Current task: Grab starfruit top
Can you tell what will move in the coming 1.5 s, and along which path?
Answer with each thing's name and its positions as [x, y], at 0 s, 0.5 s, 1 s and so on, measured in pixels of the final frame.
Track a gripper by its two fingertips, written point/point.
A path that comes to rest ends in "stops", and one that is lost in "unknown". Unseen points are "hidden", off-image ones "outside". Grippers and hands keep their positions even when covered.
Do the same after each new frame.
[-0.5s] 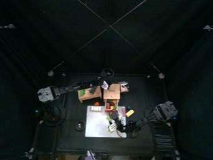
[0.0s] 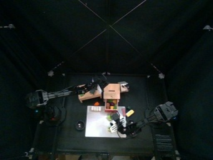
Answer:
left gripper: [101, 94]/[102, 93] [88, 102]/[89, 101] [82, 105]/[83, 104] [82, 105]/[83, 104]
right gripper: [110, 130]/[120, 122] [107, 126]/[117, 119] [105, 124]/[115, 119] [105, 124]/[115, 119]

